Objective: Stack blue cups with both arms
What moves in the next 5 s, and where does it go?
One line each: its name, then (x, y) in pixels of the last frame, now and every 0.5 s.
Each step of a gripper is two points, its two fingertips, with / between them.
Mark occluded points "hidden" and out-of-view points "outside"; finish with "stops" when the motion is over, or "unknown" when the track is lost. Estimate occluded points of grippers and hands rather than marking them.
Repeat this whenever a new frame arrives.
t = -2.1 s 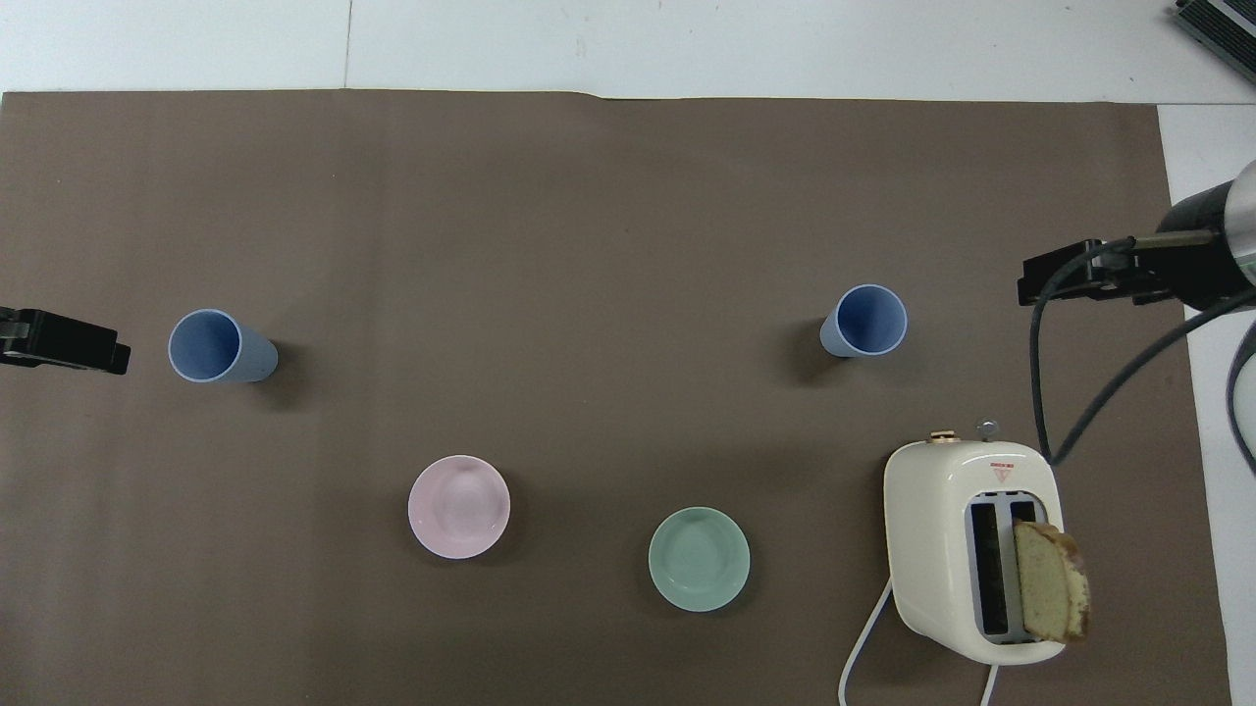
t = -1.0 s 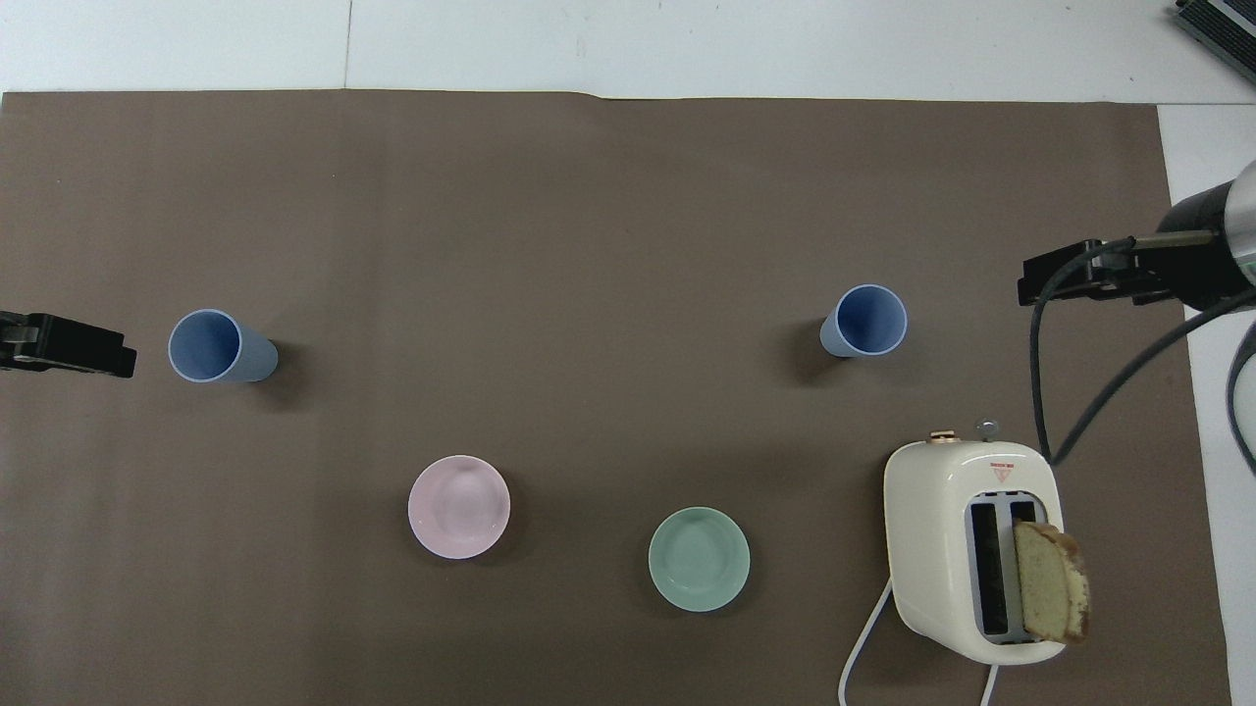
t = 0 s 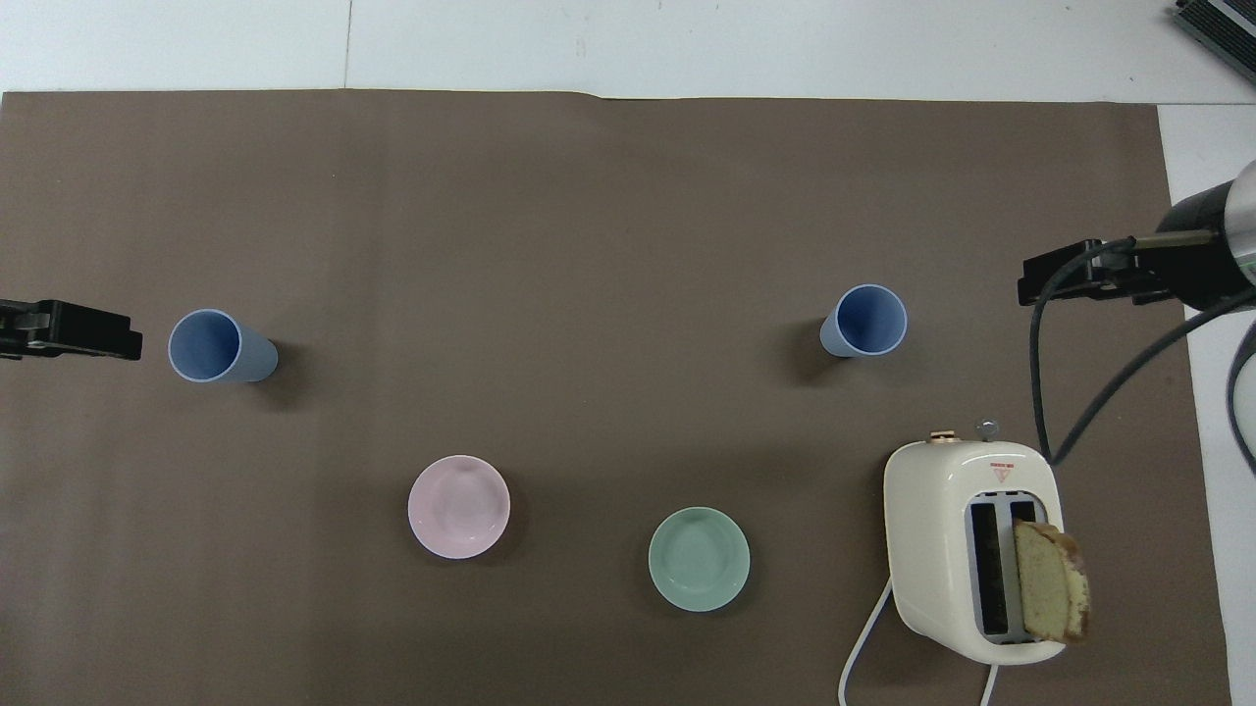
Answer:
blue cup: (220, 347) (220, 347) (221, 347) (223, 347) (225, 349) (259, 296) (417, 297) (541, 326) (576, 343) stops
robot's left gripper: (123, 348)/(9, 349) (141, 308)/(42, 321) (165, 326)/(81, 344) (206, 347)/(130, 363) (197, 360)/(174, 364) (197, 306)/(193, 307) (374, 302)/(371, 303) (511, 331)/(508, 332) (547, 350)/(544, 351) (552, 347)/(533, 352) (557, 331)/(504, 348)

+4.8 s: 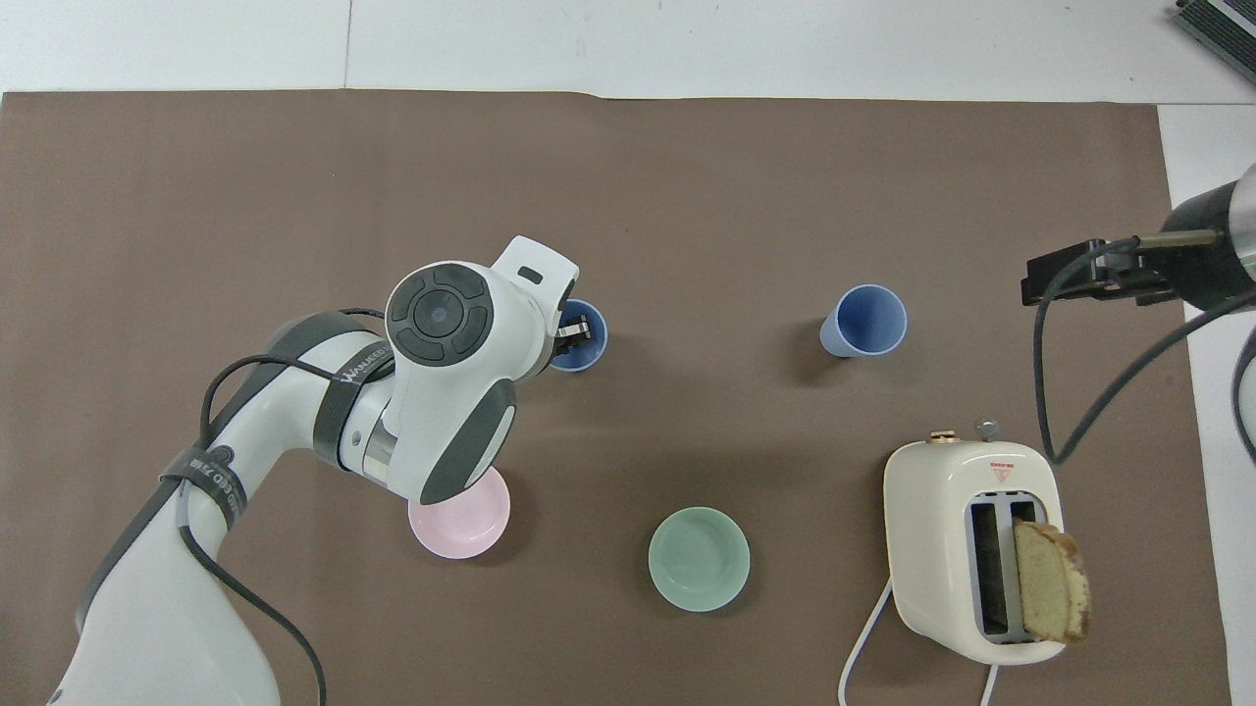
blue cup: (863, 322) (863, 322) (863, 322) (863, 322) (863, 322) (863, 322) (863, 322) (855, 319) (824, 296) (752, 283) (673, 288)
robot's left gripper: (555, 342)/(524, 352) (534, 298)/(461, 324) (383, 291)/(296, 310) (253, 317)/(162, 324) (183, 331)/(92, 327) (119, 322)/(7, 311) (78, 339)/outside (66, 340)/outside (77, 346)/outside stops
robot's right gripper: (1135, 292)/(1029, 293) (1137, 286)/(1032, 286) (1055, 293)/(965, 293) (966, 281)/(890, 282) (937, 293)/(865, 295) (933, 305)/(863, 308) (920, 314)/(867, 316) (891, 317)/(887, 317) (853, 302)/(849, 302) (796, 278)/(792, 278) (713, 290)/(708, 290)

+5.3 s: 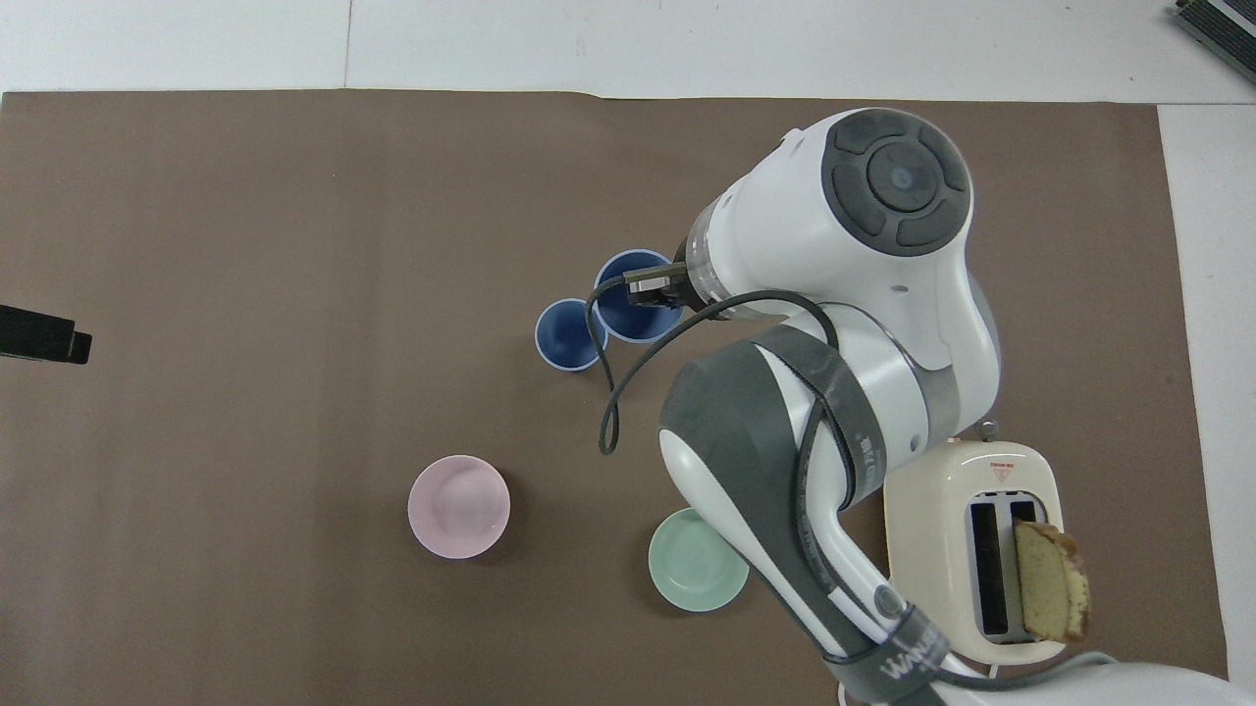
blue cup: (636, 296) (586, 324) (569, 334) stops
robot's right gripper: (681, 295)/(676, 296) (631, 324)/(627, 325) (610, 331)/(606, 332) (610, 335)/(606, 335) (612, 334)/(608, 335) (618, 336)/(614, 336) (640, 332)/(592, 338) (661, 324)/(585, 333) (783, 280)/(700, 283) (976, 230)/(883, 231) (1117, 257)/(1012, 258)

